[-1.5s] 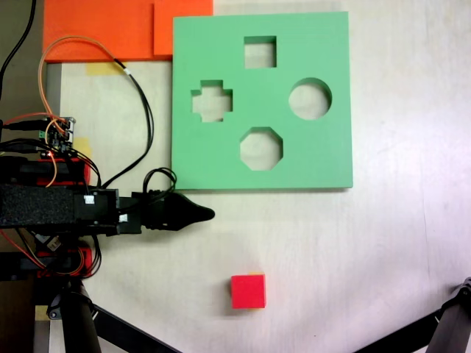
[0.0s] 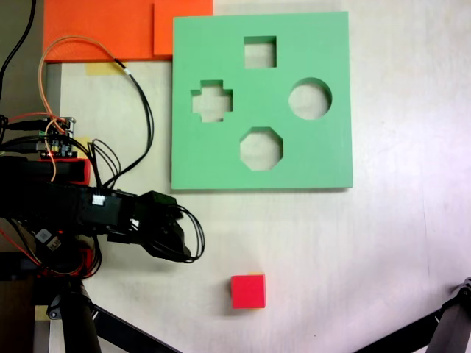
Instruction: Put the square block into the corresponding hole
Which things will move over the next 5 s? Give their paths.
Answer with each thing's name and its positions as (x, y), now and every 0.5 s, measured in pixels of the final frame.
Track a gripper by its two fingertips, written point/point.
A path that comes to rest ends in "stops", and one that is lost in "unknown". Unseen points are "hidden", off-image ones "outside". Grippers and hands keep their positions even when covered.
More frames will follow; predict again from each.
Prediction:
red square block: (248, 291) (248, 291) (248, 291) (248, 291) (248, 290) (248, 285) hidden hidden (251, 68) (253, 61) (259, 49)
gripper: (203, 249)/(189, 219) (228, 279)/(217, 238) (253, 325)/(239, 258) (261, 325)/(245, 262) (259, 325)/(243, 268) (247, 302)/(240, 271) (236, 285)/(229, 254) (247, 132)/(237, 102) (263, 88)/(252, 61) (262, 85)/(249, 58) (271, 65)/(257, 39)

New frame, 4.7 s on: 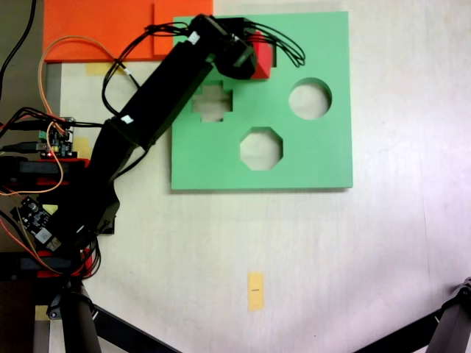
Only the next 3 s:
red square block: (255, 56) (260, 46) stops
gripper: (265, 73)/(252, 47) (271, 64)/(257, 39) (270, 64)/(255, 39) (290, 85)/(262, 38) (307, 85)/(249, 43) (294, 221)/(261, 191) (240, 217)/(224, 206)

